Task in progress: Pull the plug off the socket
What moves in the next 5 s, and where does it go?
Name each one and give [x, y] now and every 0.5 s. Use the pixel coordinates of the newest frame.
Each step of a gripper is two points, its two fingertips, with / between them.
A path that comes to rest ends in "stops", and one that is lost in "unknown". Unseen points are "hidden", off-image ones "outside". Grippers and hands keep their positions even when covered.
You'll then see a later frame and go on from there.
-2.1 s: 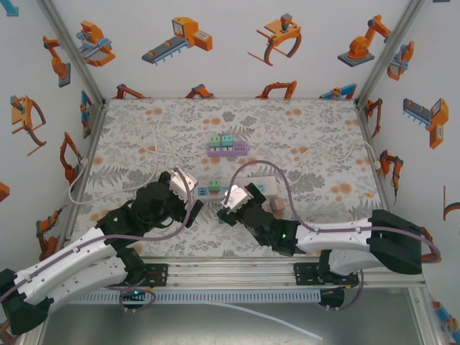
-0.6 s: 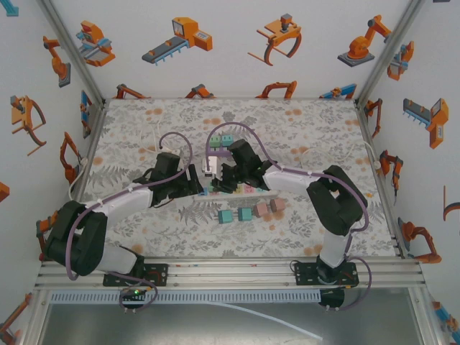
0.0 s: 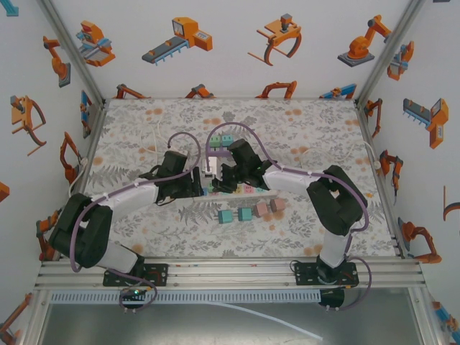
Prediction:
green plug cube: [214, 185] [214, 185] [213, 177] [216, 172] [202, 211] [203, 215] [204, 218] stops
robot's left gripper: [187, 183]/[201, 182] [187, 183]/[201, 182] [184, 183]/[200, 182] [171, 169]/[190, 172] [178, 185]/[190, 210] [178, 198]/[185, 228] [180, 195]/[188, 225] [180, 194]/[188, 223] [178, 190]/[190, 217] [175, 158]/[199, 164] [184, 122]/[200, 112]
robot's right gripper: [206, 186]/[207, 179] [206, 185]/[207, 177] [207, 175]/[209, 167] [218, 161]/[224, 159] [204, 200]/[210, 199] [202, 202]/[209, 203] [204, 206]/[211, 208] [208, 208]/[217, 211] [215, 195]/[227, 198] [243, 127]/[261, 129] [247, 122]/[258, 127]

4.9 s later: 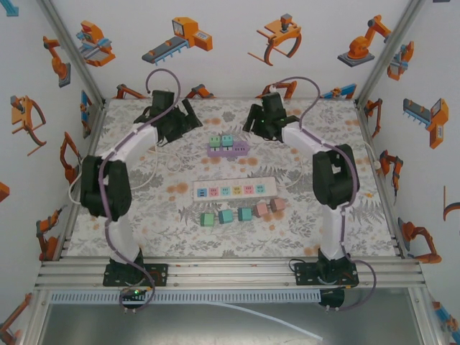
purple power strip: [228, 149] [228, 154] [226, 166] [226, 170] stops
teal plug cube: [227, 140] [227, 145] [225, 157] [226, 161] [226, 162] [226, 162] [226, 162] [226, 162] [225, 160] [230, 153] [241, 153]
green plug cube: [215, 141] [215, 148] [213, 159] [212, 162] stops
robot's left gripper: [180, 124]/[197, 115] [196, 139]/[209, 132] [194, 151]/[207, 145] [184, 144]/[199, 138] [182, 159]/[196, 154] [186, 164]/[200, 161] [190, 165]/[204, 161] [191, 164]/[205, 161] [191, 163]/[205, 160] [191, 164]/[205, 161] [190, 150]/[204, 148]
robot's right gripper: [249, 118]/[261, 123] [244, 135]/[253, 138] [242, 149]/[251, 152] [242, 140]/[254, 139] [231, 147]/[238, 134] [221, 158]/[224, 146] [218, 162]/[219, 151] [218, 160]/[218, 153] [216, 159]/[217, 152] [217, 153]/[218, 145] [238, 135]/[244, 130]

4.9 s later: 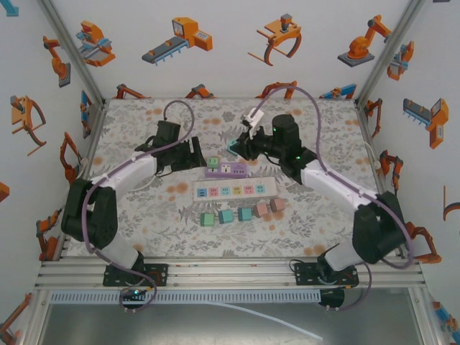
teal plug cube: [234, 147] [265, 178] [284, 205] [283, 219] [280, 222] stops
robot's left gripper: [190, 156]/[204, 153] [208, 160]/[220, 167] [222, 195]/[229, 215] [223, 199]/[228, 225] [223, 199]/[228, 226] [222, 194]/[229, 221] [207, 175]/[224, 198] [172, 161]/[194, 161] [170, 160]/[187, 152] [182, 166]/[196, 159] [189, 163]/[200, 157]
robot's right gripper: [229, 138]/[234, 132] [273, 160]/[279, 161] [300, 193]/[304, 197] [294, 209]/[298, 214] [290, 207]/[296, 215] [297, 204]/[304, 211] [277, 170]/[288, 167] [235, 151]/[244, 140] [214, 157]/[219, 144] [206, 164]/[208, 155] [205, 164]/[206, 156]

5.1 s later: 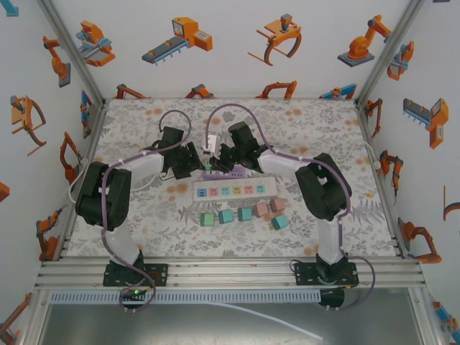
green plug cube: [211, 165] [212, 165] [212, 164] [209, 155] [221, 149] [247, 168] [263, 191] [265, 213] [264, 220] [263, 228] [264, 228]
robot's left gripper: [189, 165]/[201, 159] [191, 164]/[202, 159] [191, 164]/[202, 159] [191, 164]/[203, 159] [189, 160]/[202, 155] [209, 154]/[220, 156] [221, 182]/[228, 207] [234, 205]/[233, 237] [234, 206]/[234, 236] stops
robot's right gripper: [205, 164]/[206, 156] [204, 164]/[205, 157] [204, 162]/[205, 155] [202, 153]/[204, 146] [216, 143]/[221, 137] [252, 146]/[259, 145] [269, 181]/[275, 181] [267, 204]/[273, 206] [264, 213]/[269, 215] [263, 213]/[272, 216] [271, 199]/[283, 203]

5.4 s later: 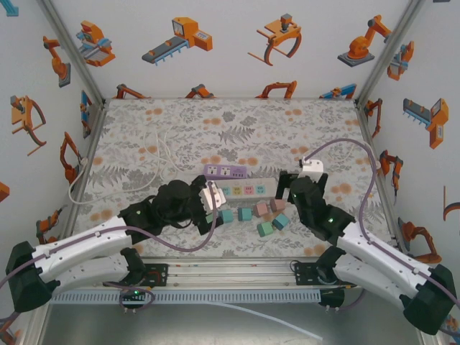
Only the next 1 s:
robot's left gripper: [218, 187]/[228, 215] [146, 165]/[173, 171] [128, 169]/[154, 169]
robot's right gripper: [285, 172]/[309, 174] [316, 160]/[342, 166] [311, 156]/[336, 159]

